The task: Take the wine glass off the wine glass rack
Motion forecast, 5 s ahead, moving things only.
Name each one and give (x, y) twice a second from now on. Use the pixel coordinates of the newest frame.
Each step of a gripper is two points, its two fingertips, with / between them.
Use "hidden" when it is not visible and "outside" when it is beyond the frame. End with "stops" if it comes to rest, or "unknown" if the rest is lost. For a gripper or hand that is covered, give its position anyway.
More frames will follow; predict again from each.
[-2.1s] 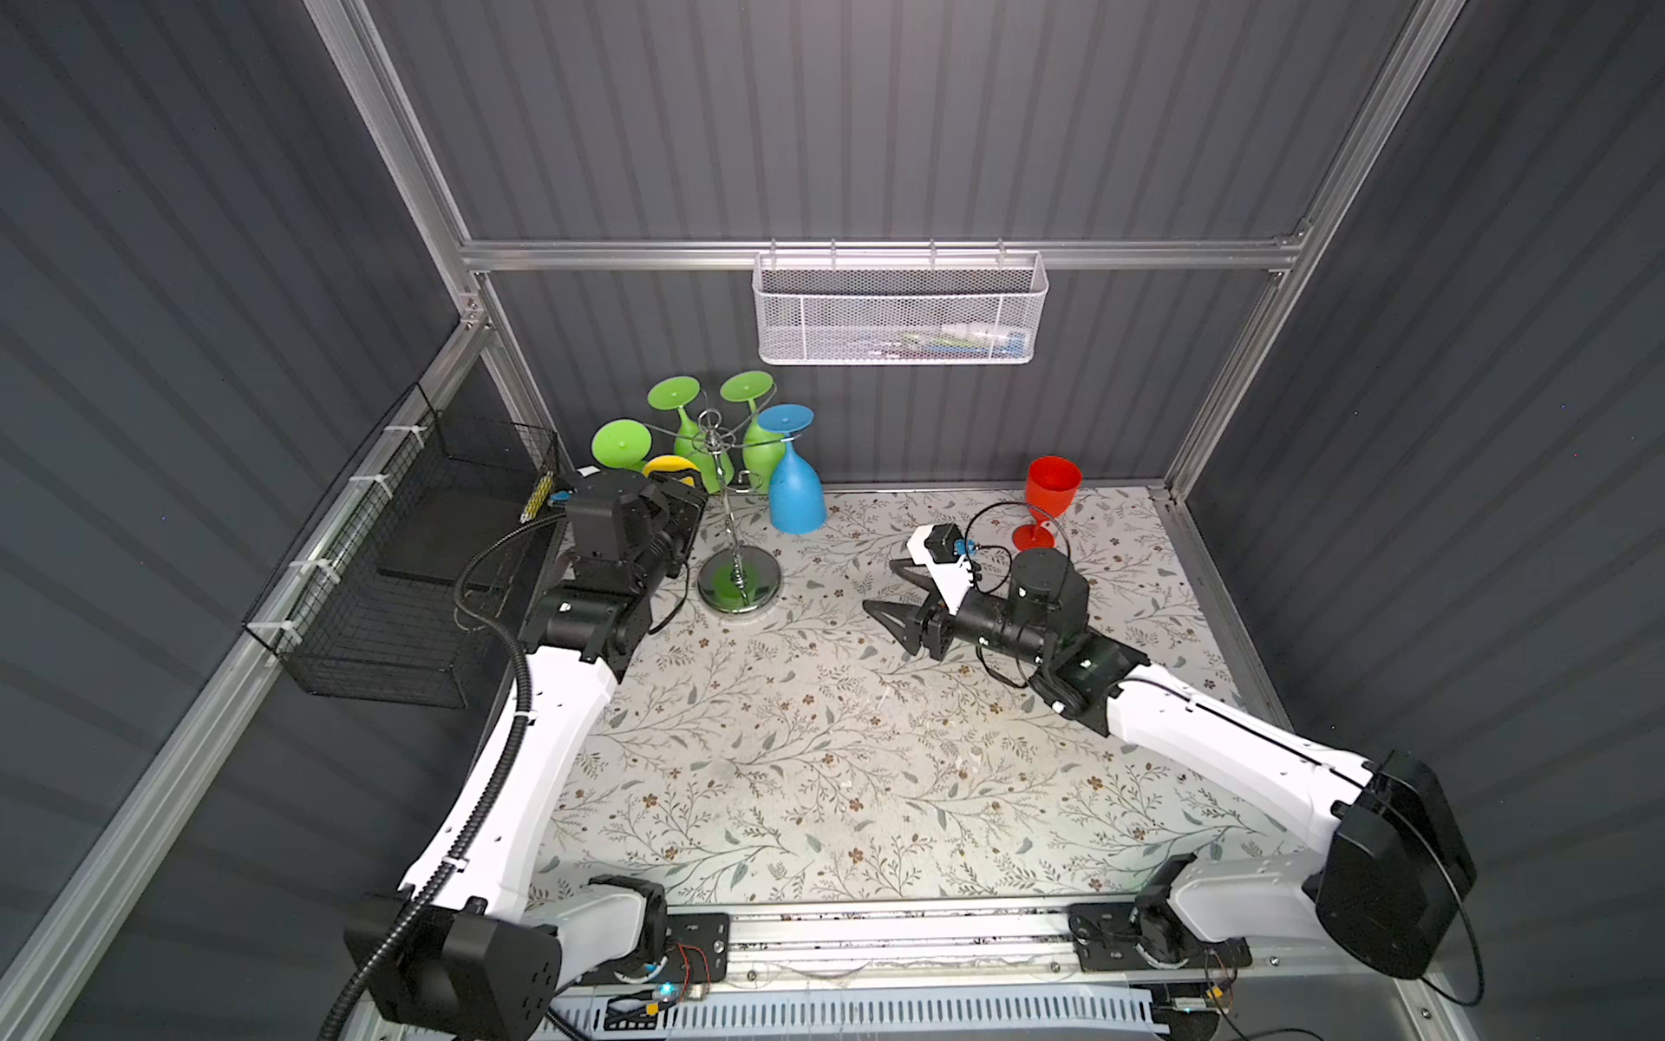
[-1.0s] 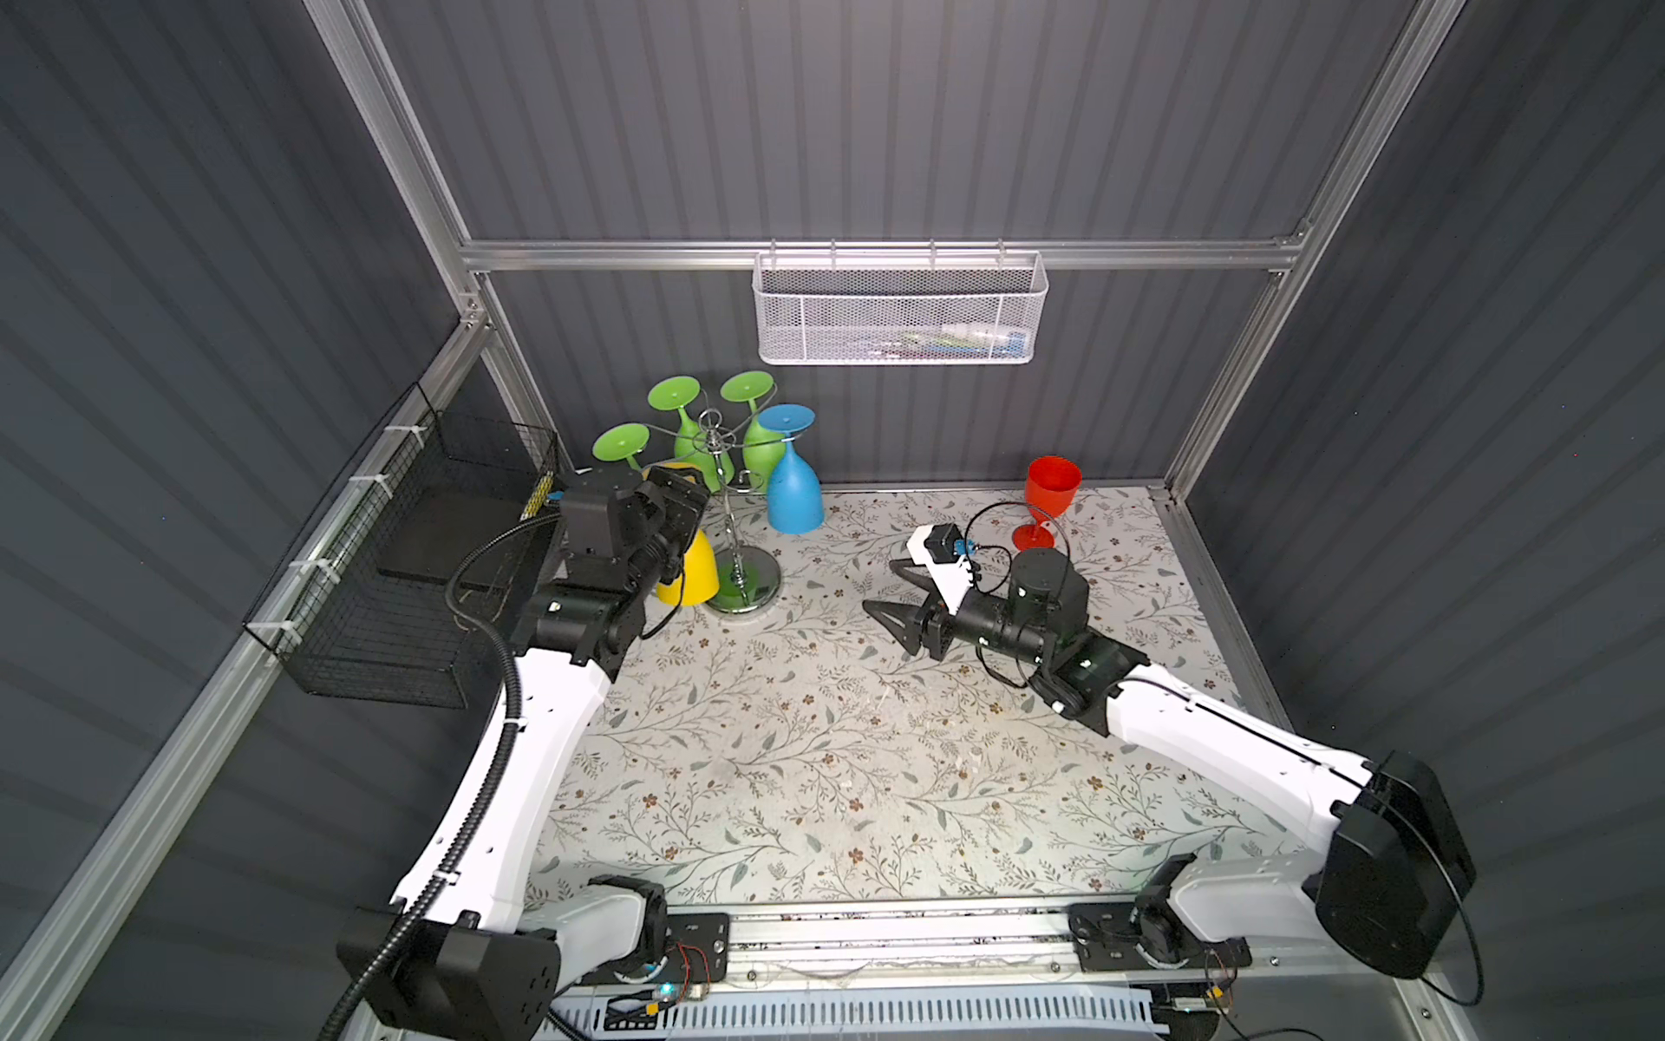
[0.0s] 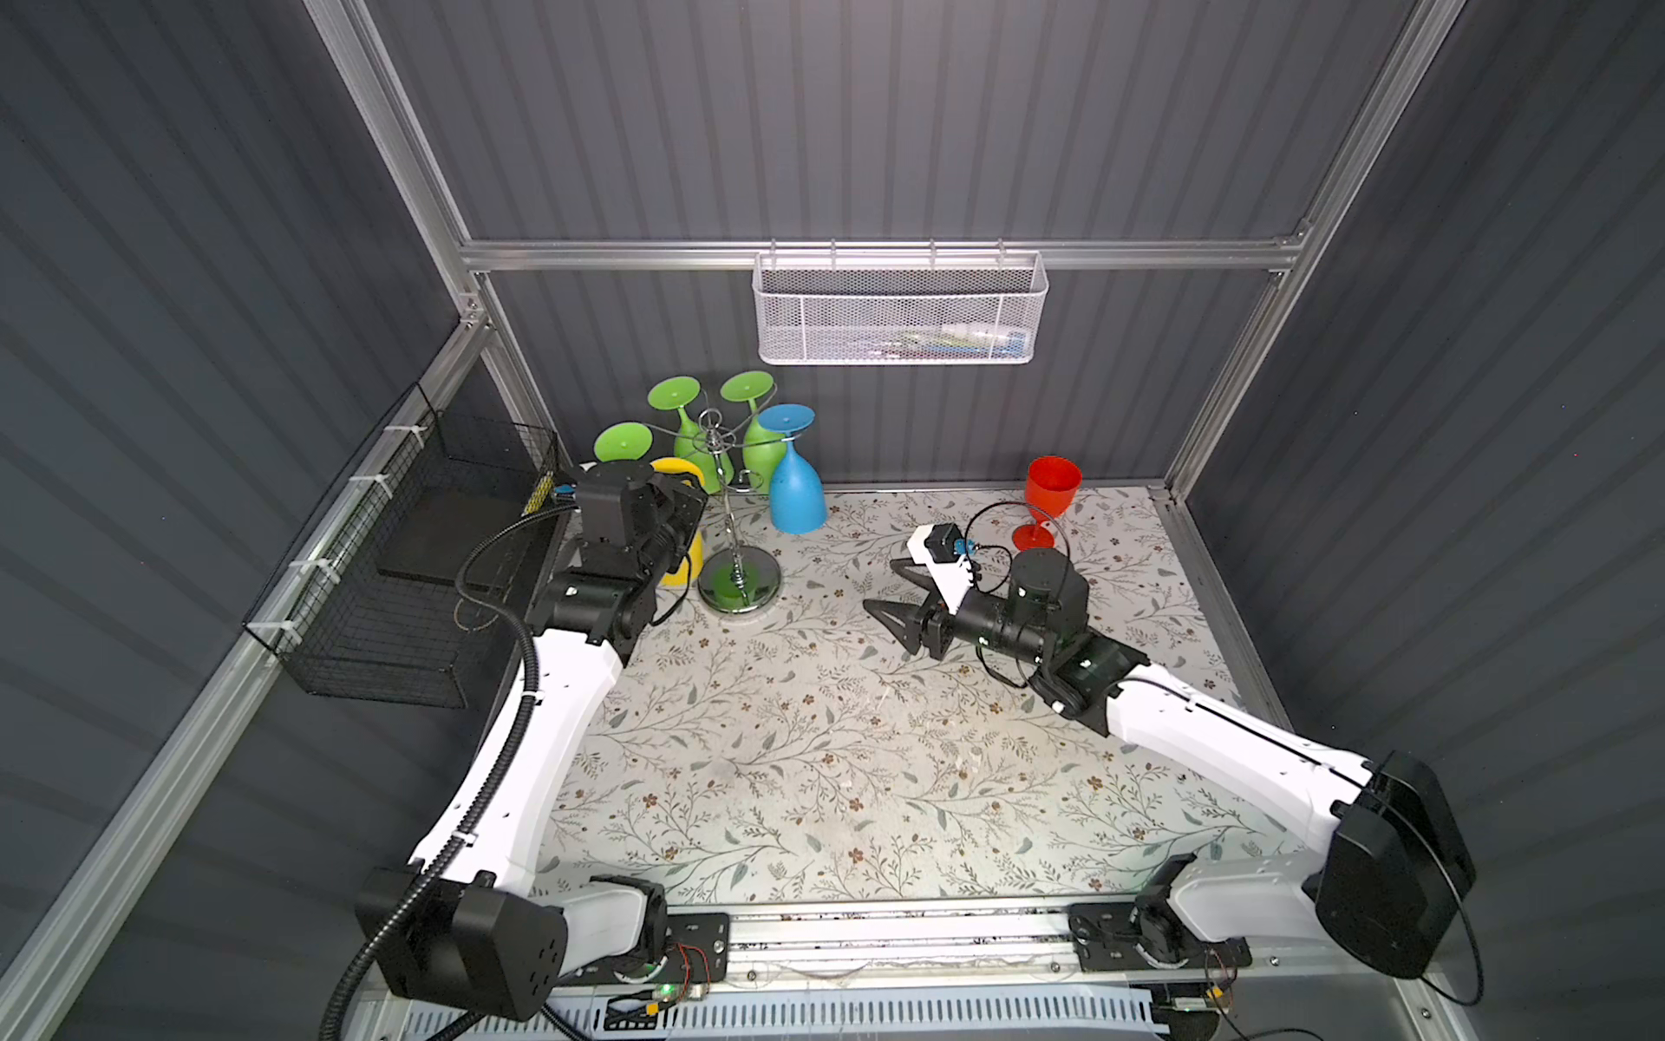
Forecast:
yellow wine glass: (676, 539) (679, 539) (653, 523) (647, 517) (639, 513) (639, 507) (654, 498) (671, 496) (683, 505) (696, 515) (714, 525)
robot's left gripper: (682, 501)/(691, 476) (686, 491)/(688, 484) (684, 483)/(684, 482) (679, 481)/(680, 481) (668, 480)/(668, 480) (656, 469)/(656, 469) (680, 454)/(681, 454) (695, 457)/(695, 457) (699, 474)/(699, 474) (699, 482)/(699, 482) (722, 506)/(722, 506)

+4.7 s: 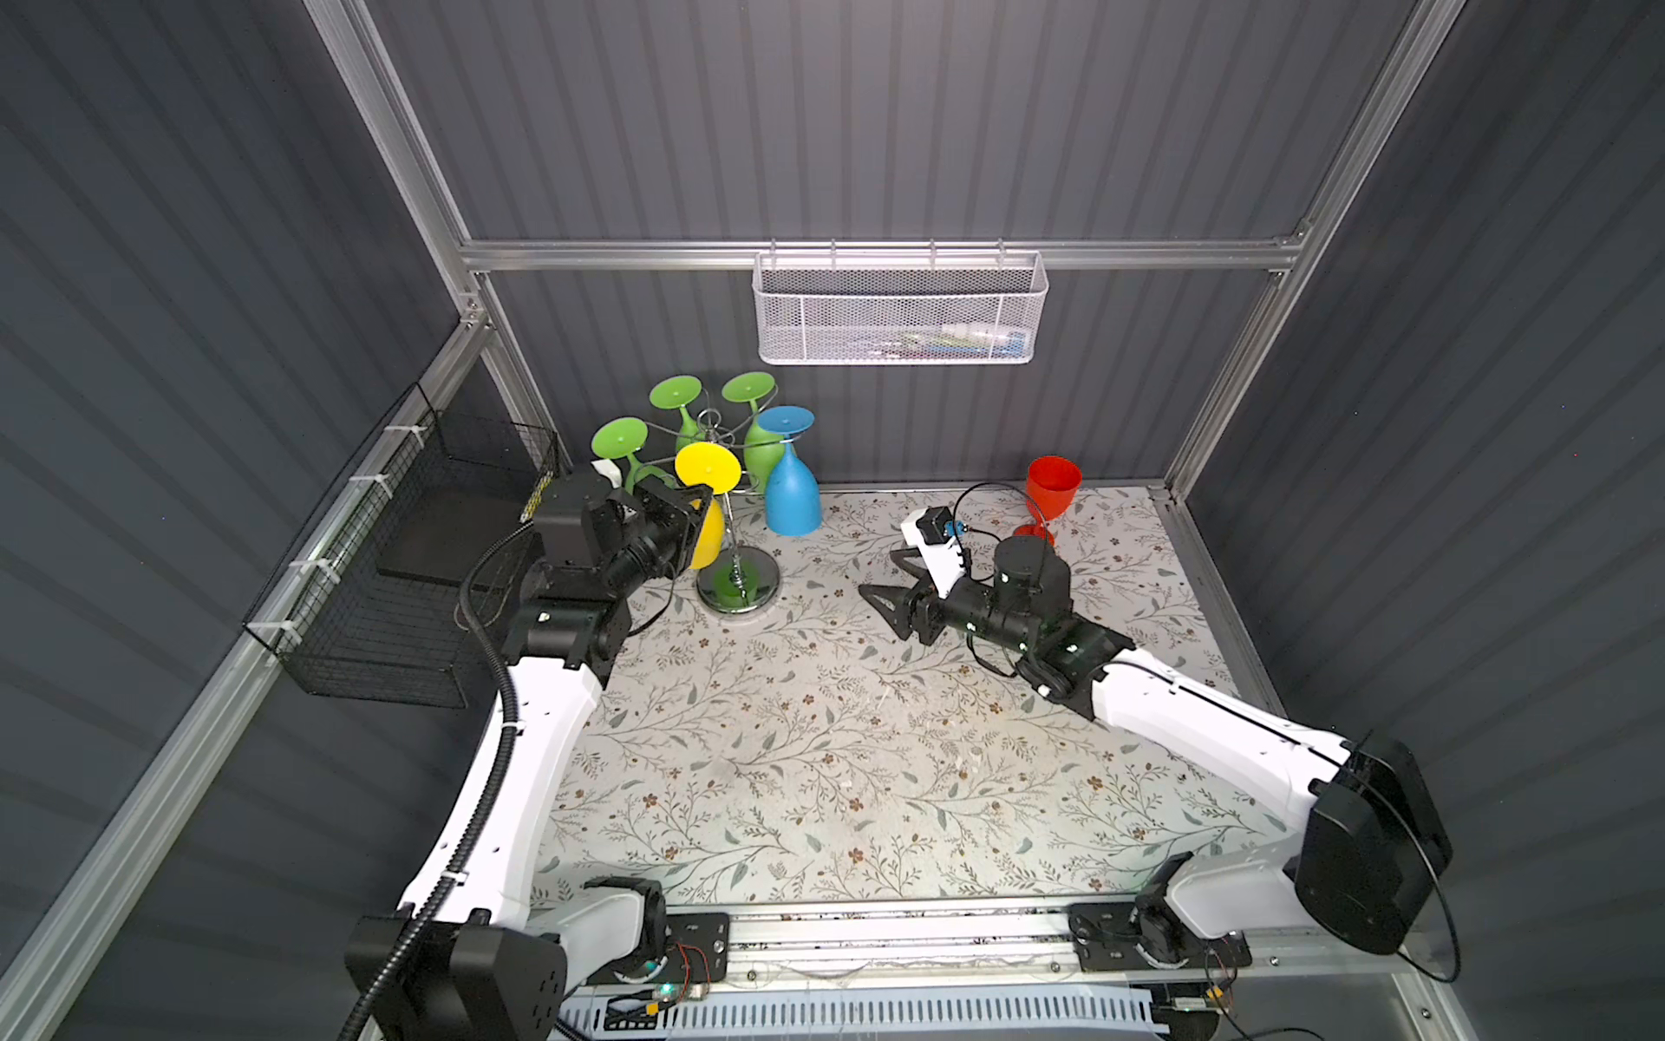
yellow wine glass: (700, 518) (721, 528) (744, 549) (831, 569) (894, 582) (957, 595) (991, 602) (997, 603) (992, 601) (1009, 598) (1030, 585)
robot's left gripper: (708, 489)/(708, 489) (726, 507)/(726, 507) (754, 540)/(754, 540) (873, 603)/(873, 603) (977, 687)/(977, 687) (1013, 695)/(1013, 695) (1015, 684)/(1015, 684) (1024, 684)/(1024, 684) (1025, 682)/(1029, 686) (998, 650)/(1040, 685) (997, 597)/(1038, 628)
robot's right gripper: (860, 586)/(888, 555) (864, 572)/(896, 550) (904, 558)/(942, 548) (983, 564)/(1018, 571) (1037, 605)/(1072, 622) (1046, 644)/(1078, 665) (1044, 655)/(1072, 676) (1040, 662)/(1056, 675) (1043, 658)/(1044, 658) (1063, 648)/(1064, 648) (1075, 636)/(1076, 637)

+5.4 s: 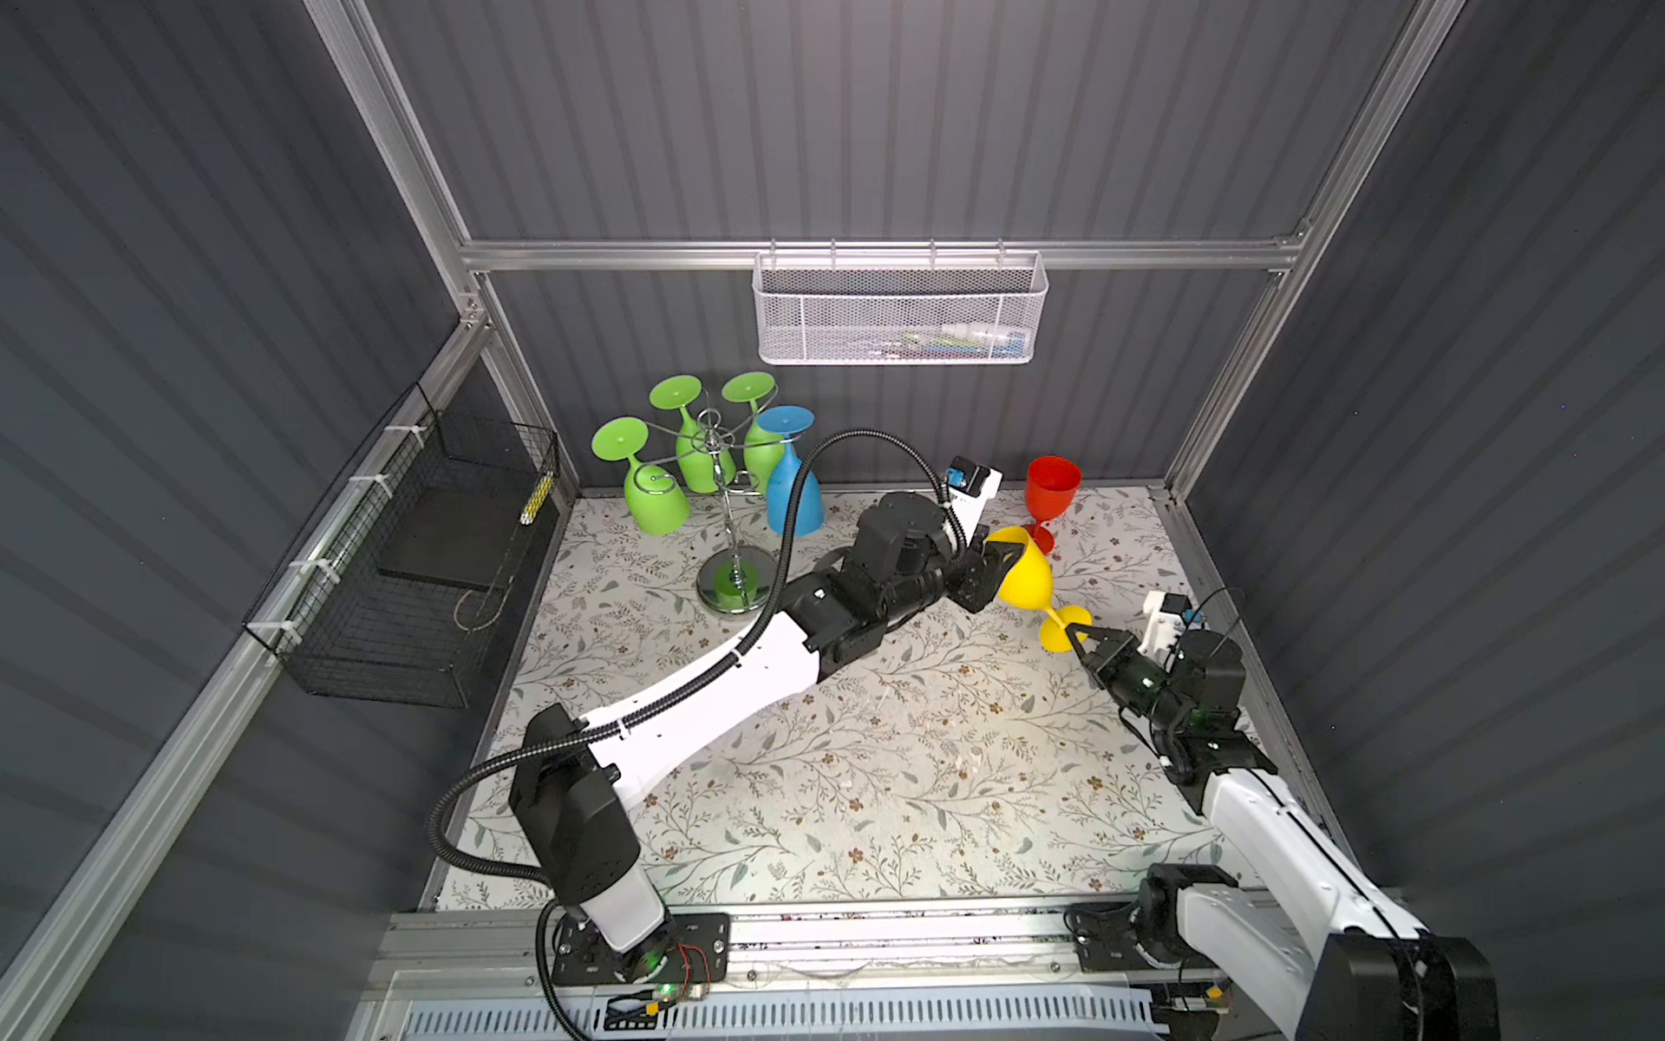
yellow wine glass: (1030, 580) (1034, 579) (1032, 570) (987, 553) (916, 534) (899, 510) stops
robot's left gripper: (993, 532)/(1023, 548) (1032, 550)/(1051, 560) (1039, 554)/(1040, 555) (1021, 547)/(1021, 547) (949, 530)/(949, 530) (918, 499)/(918, 499) (916, 499)/(920, 501) (905, 480)/(937, 492) (921, 467)/(970, 487) (962, 468)/(1016, 502) (867, 429)/(934, 463)
robot's right gripper: (1070, 625)/(1070, 626) (1071, 617)/(1072, 617) (1070, 617)/(1072, 619) (1078, 593)/(1100, 614) (1074, 597)/(1101, 618) (1050, 605)/(1077, 621) (1047, 605)/(1074, 619) (1046, 605)/(1073, 619) (1053, 606)/(1084, 616) (1065, 594)/(1098, 603) (971, 532)/(999, 538)

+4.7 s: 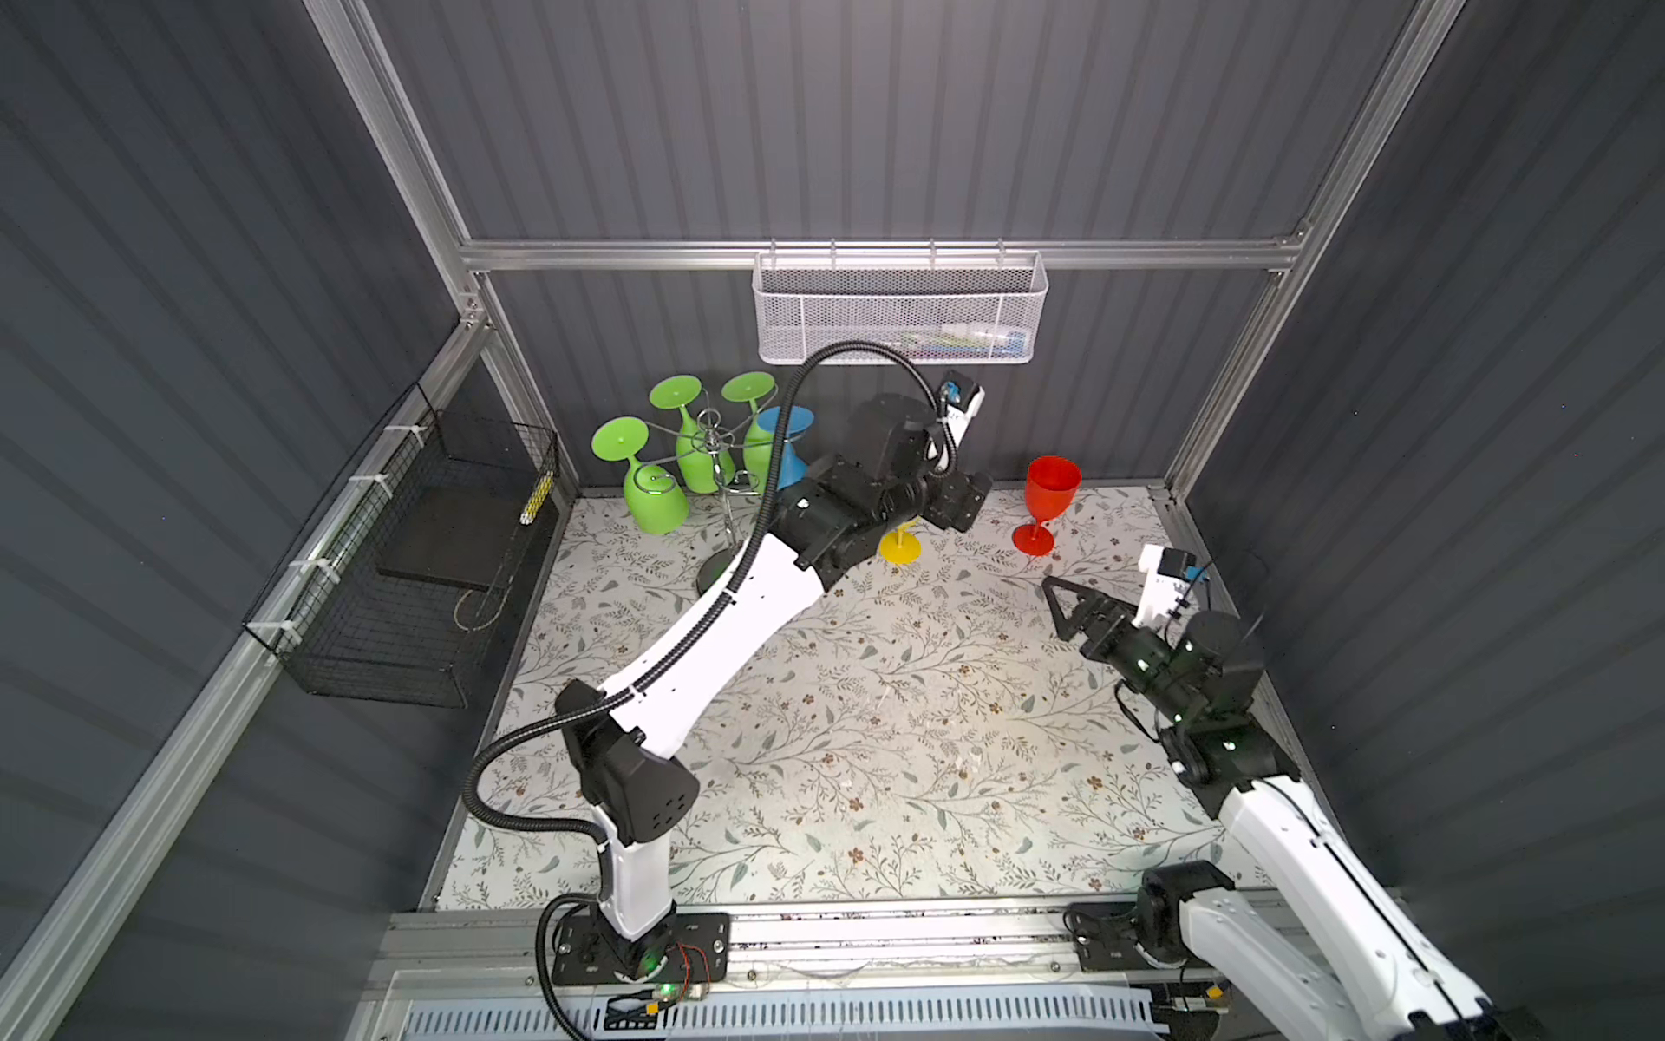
robot's left gripper: (930, 439)/(990, 474) (803, 437)/(873, 467) (701, 469)/(778, 480) (662, 498)/(738, 502) (639, 508)/(714, 507) stops
robot's right gripper: (1045, 581)/(1076, 589) (929, 502)/(951, 512) (868, 427)/(875, 447) (830, 406)/(835, 422) (817, 409)/(822, 422) (806, 412)/(808, 419) (807, 410)/(808, 411) (816, 399)/(817, 399) (824, 415)/(824, 415) (800, 411)/(800, 411) (799, 398)/(799, 399)

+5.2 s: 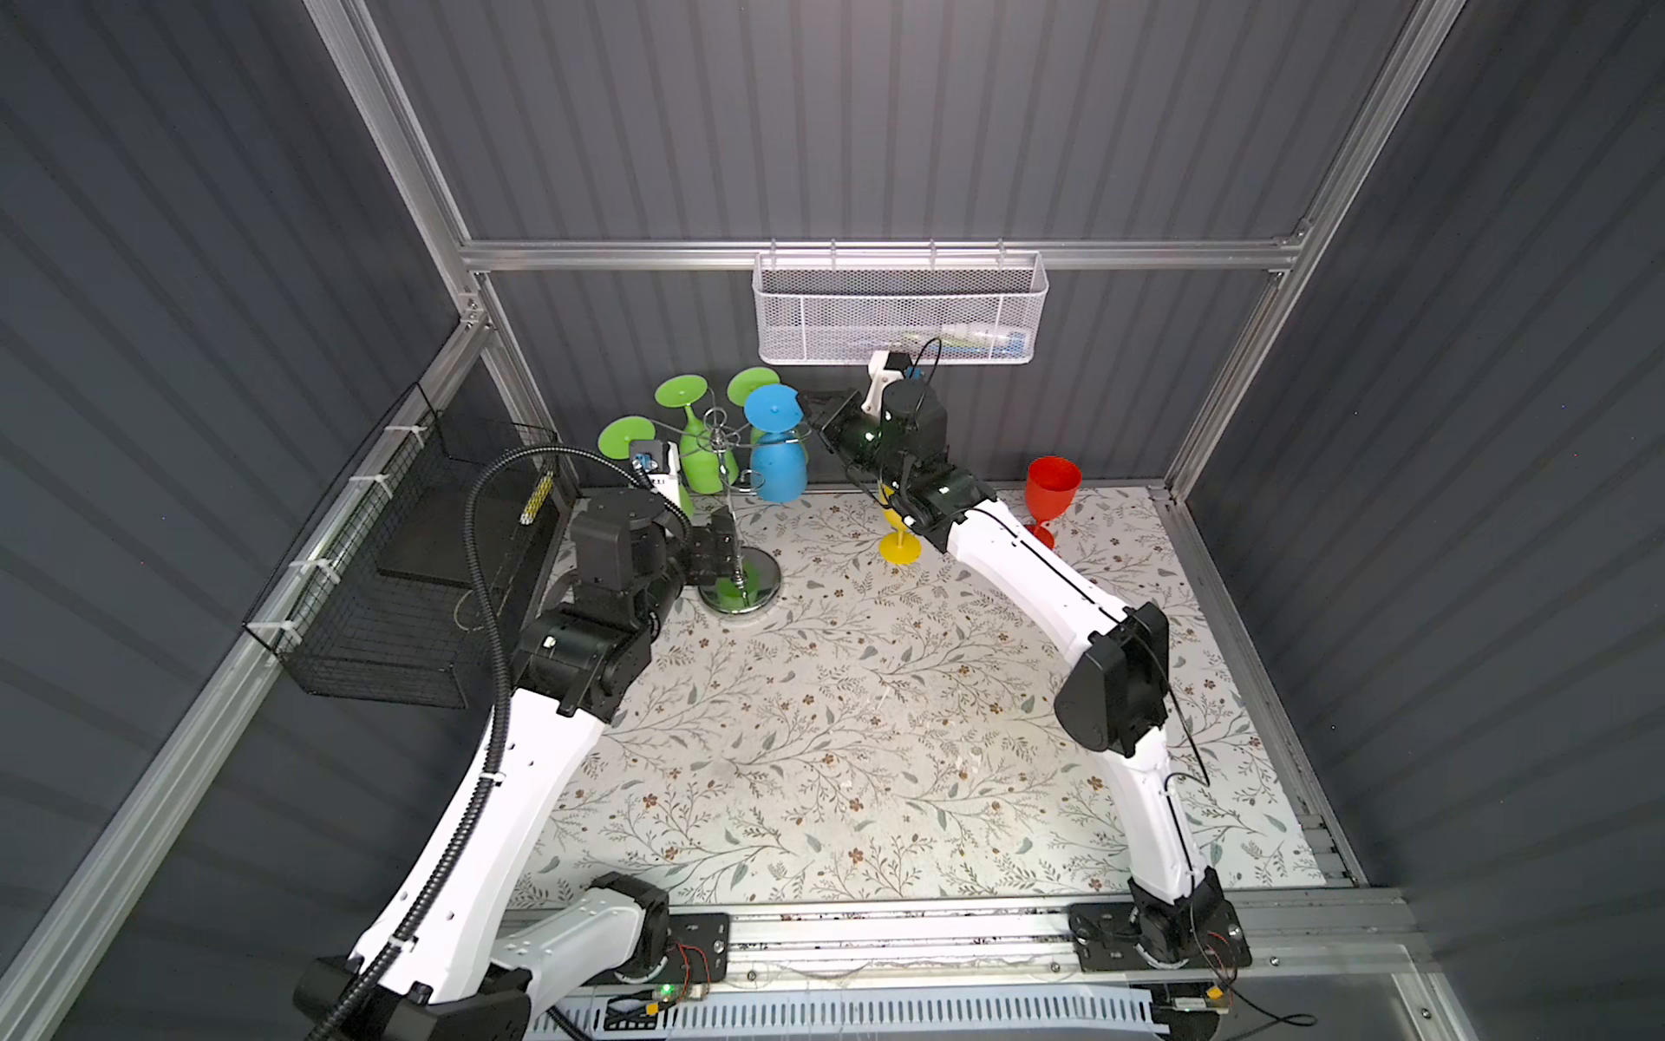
blue wine glass: (775, 450) (801, 432) (793, 436) (782, 437) (783, 422) (809, 398) (830, 393) (892, 414) (939, 523) (919, 580) (899, 637)
green wine glass: (650, 484) (671, 523) stops
green wine glass: (700, 442) (679, 474) stops
robot's left gripper: (650, 510)/(723, 511) (651, 510)/(724, 511) (653, 510)/(726, 511) (654, 510)/(727, 512) (655, 510)/(727, 512) (658, 511)/(730, 512) (661, 511)/(733, 513) (675, 511)/(745, 514) (715, 520)/(777, 518) (734, 600)/(780, 582) (759, 691)/(793, 660)
robot's right gripper: (806, 395)/(806, 395) (825, 381)/(825, 381) (814, 389)/(814, 389) (802, 392)/(802, 392) (800, 378)/(800, 379) (826, 367)/(826, 367) (851, 358)/(851, 358) (907, 386)/(907, 386) (937, 518)/(937, 518) (920, 626)/(920, 625) (856, 688)/(857, 687)

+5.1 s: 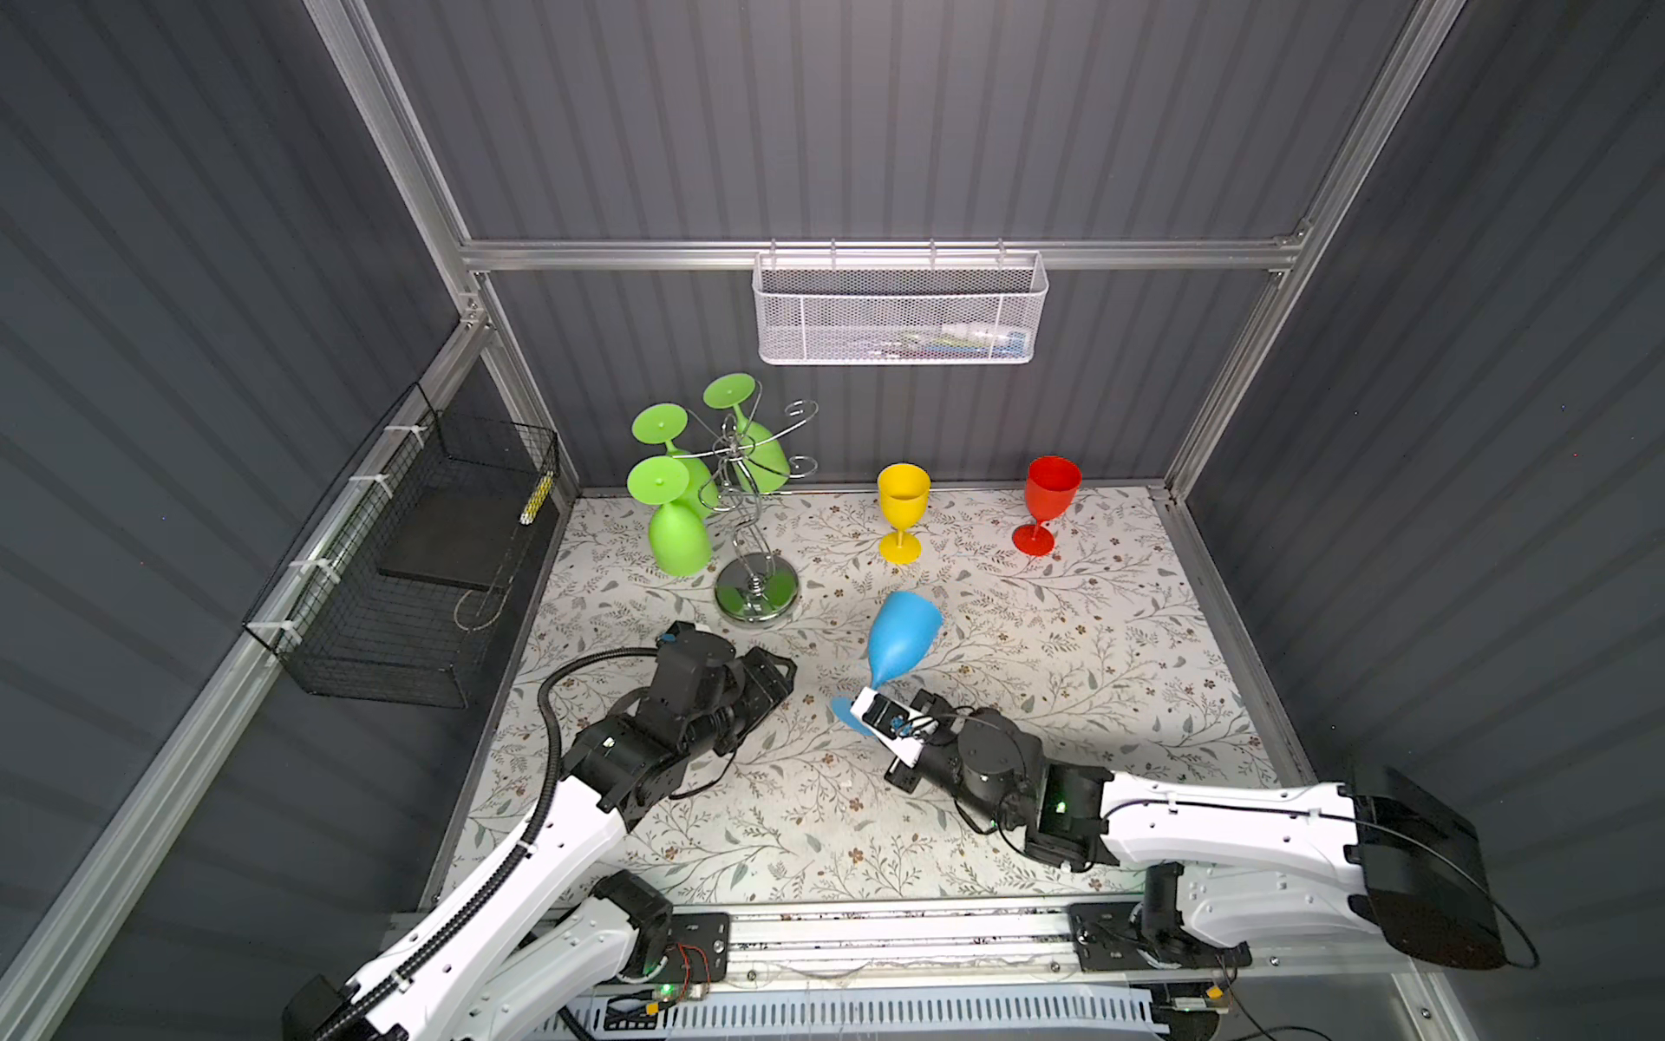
robot's left gripper: (764, 697)/(796, 664) (790, 708)/(811, 670) (817, 709)/(834, 672) (829, 700)/(841, 668) (830, 700)/(840, 673) (833, 699)/(842, 673) (839, 690)/(843, 676) (842, 685)/(843, 682) stops
robot's right gripper: (851, 696)/(851, 695) (846, 704)/(846, 703) (833, 712)/(834, 712) (829, 718)/(829, 717) (829, 716)/(829, 715) (828, 709)/(828, 708) (832, 698)/(832, 697) (832, 701)/(832, 700) (831, 703)/(838, 693) (854, 696)/(875, 671) (941, 602)/(968, 585)

